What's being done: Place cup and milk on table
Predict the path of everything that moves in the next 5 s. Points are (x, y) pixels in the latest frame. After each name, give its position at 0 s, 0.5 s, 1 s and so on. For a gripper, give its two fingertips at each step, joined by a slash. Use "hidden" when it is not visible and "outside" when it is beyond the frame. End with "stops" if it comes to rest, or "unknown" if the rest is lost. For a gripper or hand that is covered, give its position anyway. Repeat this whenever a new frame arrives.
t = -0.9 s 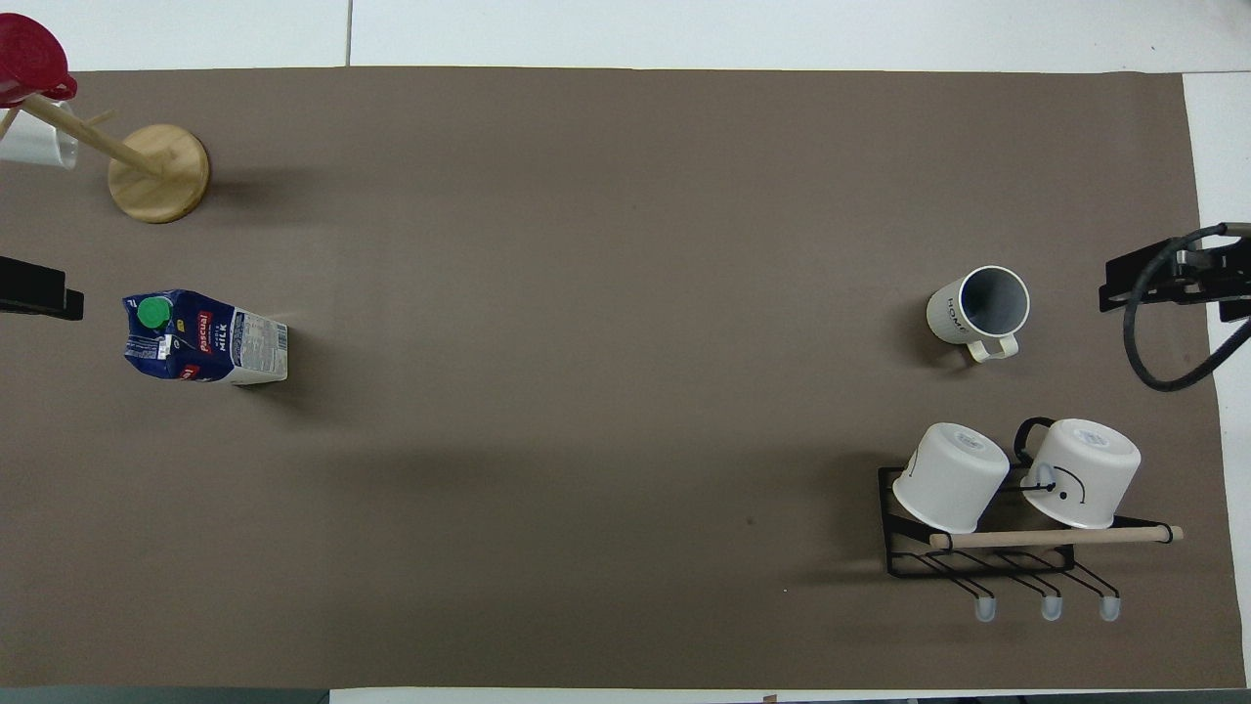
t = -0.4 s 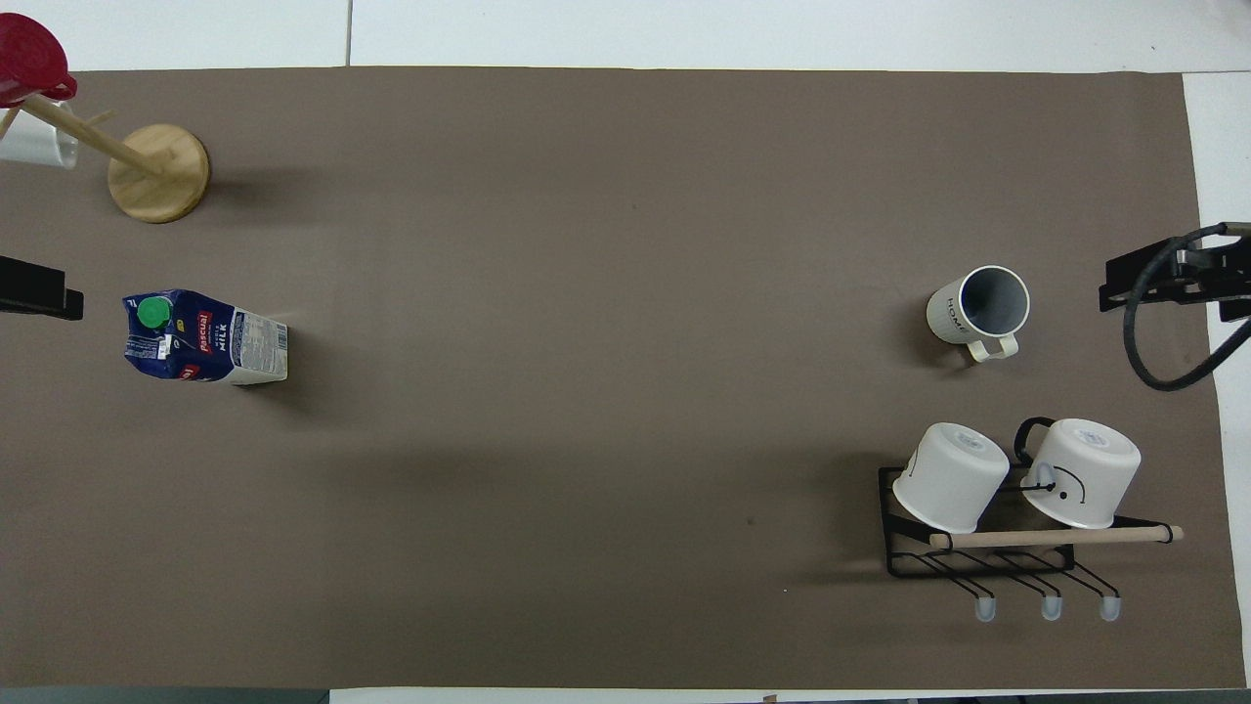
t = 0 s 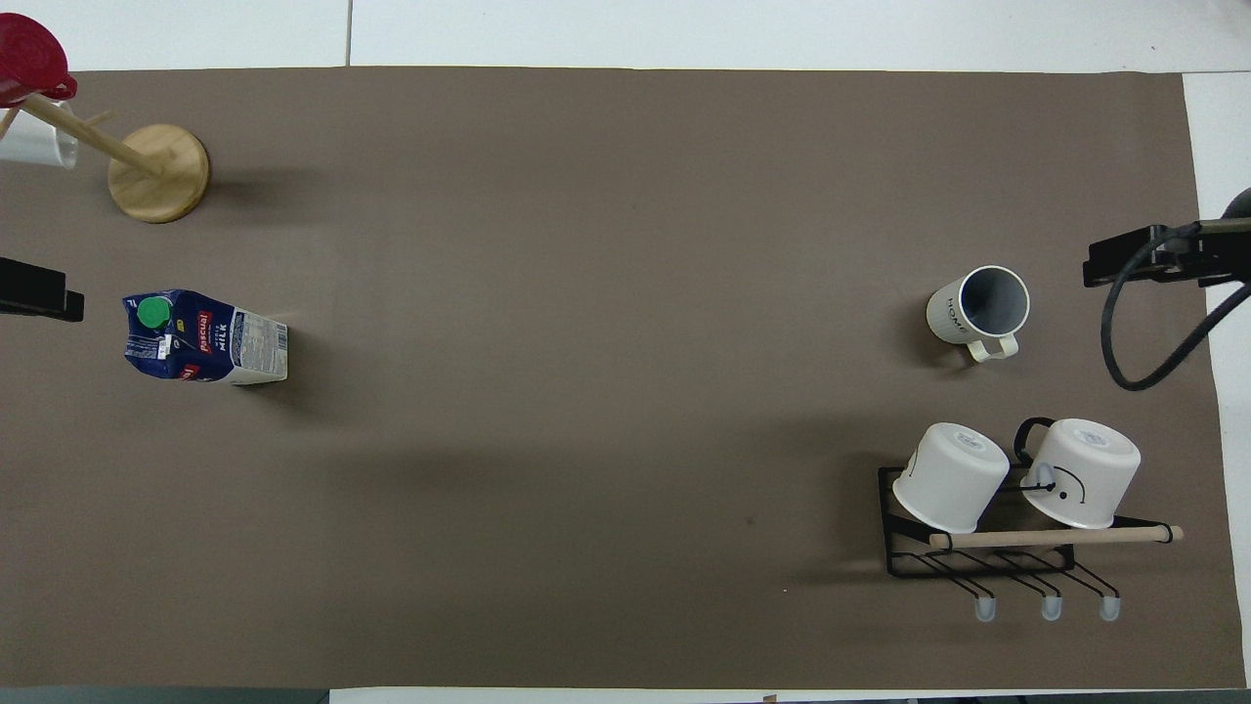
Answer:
white cup with dark interior: (977, 309) (977, 309) (977, 309) (977, 309) (974, 309) (982, 290) (911, 259) (745, 273) (682, 299) (655, 317) (659, 327)
blue milk carton: (205, 338) (205, 338) (205, 338) (205, 338) (205, 338) (205, 338) (193, 320) (168, 306) (168, 297) (292, 295) (412, 307)
robot's left gripper: (65, 308)/outside (65, 303)/outside (124, 286)/(23, 294) (181, 301)/(92, 311) (194, 316)/(111, 328) (186, 318)/(136, 326) (166, 297)/(128, 303) (136, 286)/(95, 292) (139, 276)/(97, 281) (288, 276)/(247, 282) (407, 282)/(367, 290)
robot's right gripper: (1197, 270)/(1089, 273) (1139, 261)/(1058, 277) (1069, 277)/(997, 293) (1045, 286)/(988, 298) (1019, 293)/(997, 297) (1017, 285)/(1014, 285) (952, 239)/(949, 240) (781, 265)/(778, 266) (717, 293)/(714, 293) (687, 310)/(684, 310) (700, 315)/(677, 321)

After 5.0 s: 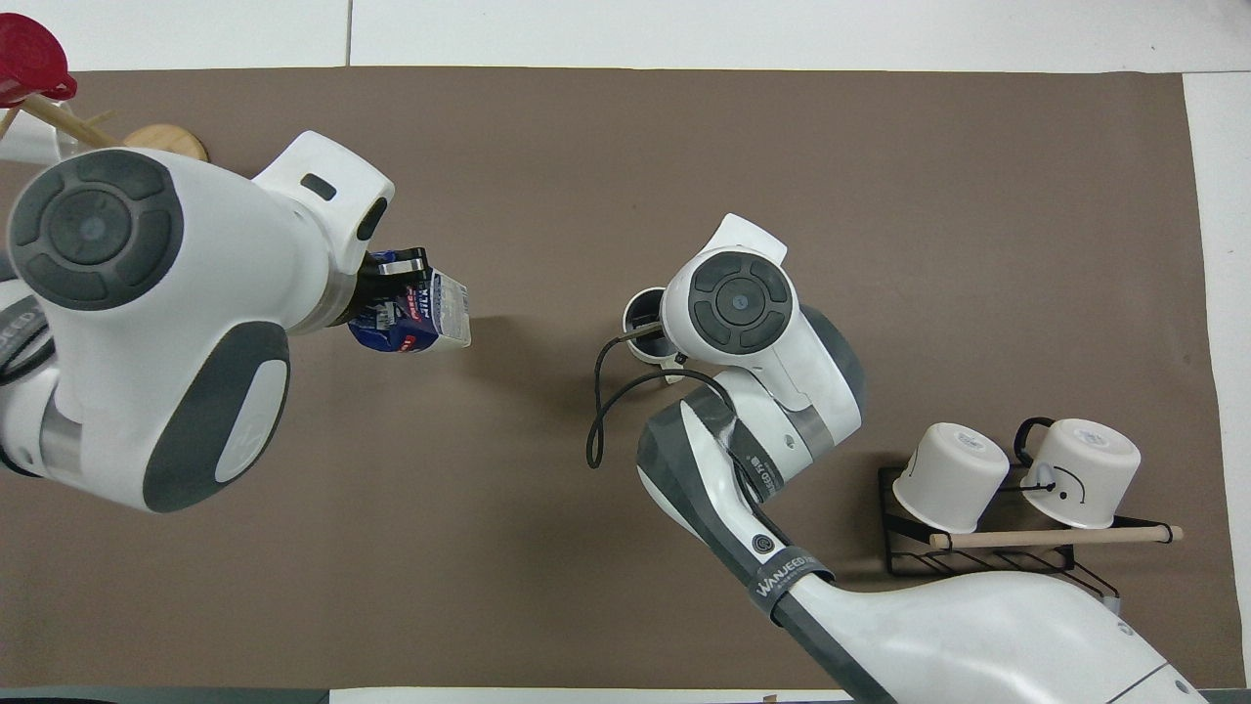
blue milk carton: (409, 307) (499, 300) (564, 313) stops
robot's left gripper: (404, 282)/(364, 291) (497, 276)/(460, 285) (562, 297)/(526, 305) (571, 296)/(534, 304) (592, 288)/(510, 306) (490, 261)/(400, 293) (327, 242)/(233, 270) (115, 263)/(4, 278) (54, 272)/outside (48, 279)/outside (60, 292)/outside
robot's right gripper: (699, 316)/(678, 321) (849, 266)/(764, 271) (1038, 286)/(939, 274) (1217, 304)/(1108, 286) outside/(1146, 276) (1235, 294)/(1119, 277) (1221, 293)/(1106, 278) stops

